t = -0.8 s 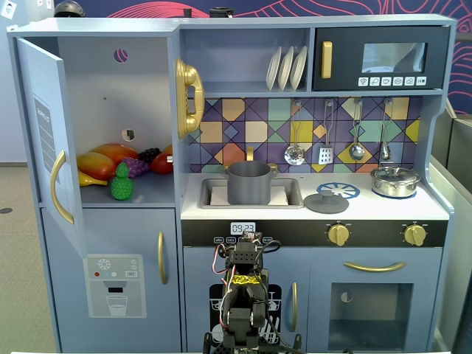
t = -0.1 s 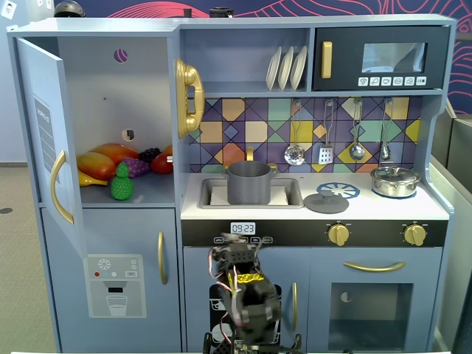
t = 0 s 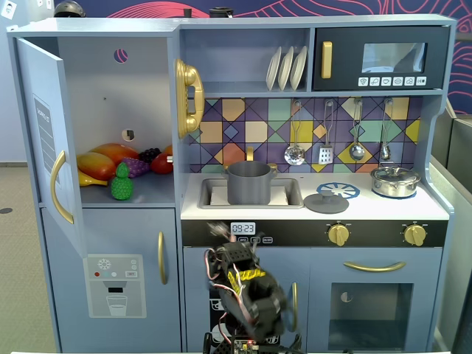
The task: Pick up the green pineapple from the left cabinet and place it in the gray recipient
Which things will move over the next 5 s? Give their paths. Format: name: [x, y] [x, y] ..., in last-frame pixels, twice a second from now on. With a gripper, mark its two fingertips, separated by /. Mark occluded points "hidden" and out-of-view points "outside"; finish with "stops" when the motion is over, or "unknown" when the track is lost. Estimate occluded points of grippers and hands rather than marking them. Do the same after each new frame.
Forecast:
green toy pineapple: [122, 183] [122, 183] [122, 183] [122, 183] [121, 178] [120, 165] [119, 152] [191, 124] [232, 128] hidden hidden
black robot gripper: [207, 254]/[212, 252] [130, 212]/[133, 210] [117, 199]/[132, 195] [107, 194]/[129, 187] [103, 186]/[127, 178] [105, 174]/[126, 167] [107, 162]/[125, 156] [176, 135]/[197, 130] [220, 135]/[241, 135] [235, 150]/[258, 150] [236, 174]/[251, 174]

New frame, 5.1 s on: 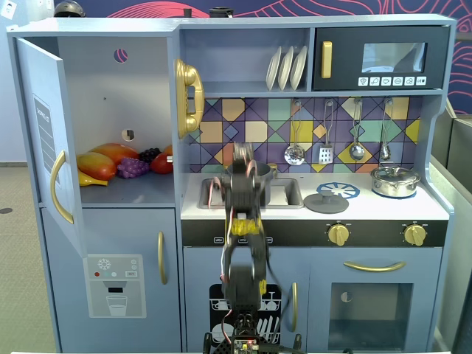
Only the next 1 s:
black robot gripper: [235, 180]/[249, 180] [239, 217]/[248, 217] [242, 254]/[247, 254]

